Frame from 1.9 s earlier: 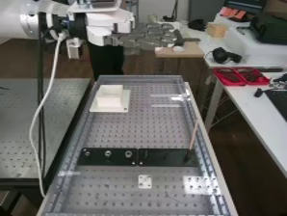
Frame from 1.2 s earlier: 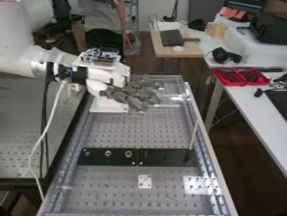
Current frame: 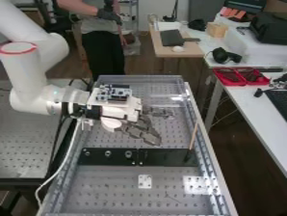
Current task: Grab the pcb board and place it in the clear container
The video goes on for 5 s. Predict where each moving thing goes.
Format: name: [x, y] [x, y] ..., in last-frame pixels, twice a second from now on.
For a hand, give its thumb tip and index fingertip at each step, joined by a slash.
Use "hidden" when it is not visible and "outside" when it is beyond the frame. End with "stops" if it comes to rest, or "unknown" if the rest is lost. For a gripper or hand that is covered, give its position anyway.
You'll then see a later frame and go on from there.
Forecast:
five-fingered robot hand: [159, 144]/[156, 136] [165, 156]/[163, 146] [168, 159]/[164, 150] [170, 163]/[164, 154] [171, 167]/[165, 157] [171, 170]/[166, 160] [171, 170]/[166, 160] [171, 170]/[165, 160] [171, 169]/[165, 160] [172, 168]/[164, 158] [177, 151]/[166, 139]

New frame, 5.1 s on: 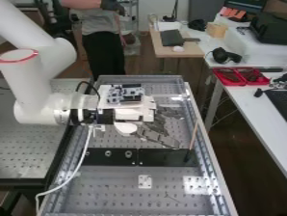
five-fingered robot hand: [178, 147]/[167, 135] [159, 104]/[174, 100] [147, 83]/[173, 79] [153, 75]/[172, 74] [158, 75]/[173, 75] [161, 85]/[177, 85] [162, 86]/[179, 86] [157, 72]/[179, 74] [153, 57]/[179, 61] [140, 42]/[168, 45] [128, 35]/[145, 37]

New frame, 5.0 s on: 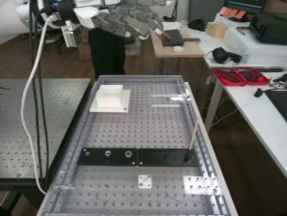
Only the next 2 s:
five-fingered robot hand: [128, 35]/[145, 37] [129, 33]/[147, 34] [127, 31]/[147, 29] [127, 31]/[147, 30] [127, 31]/[149, 31]

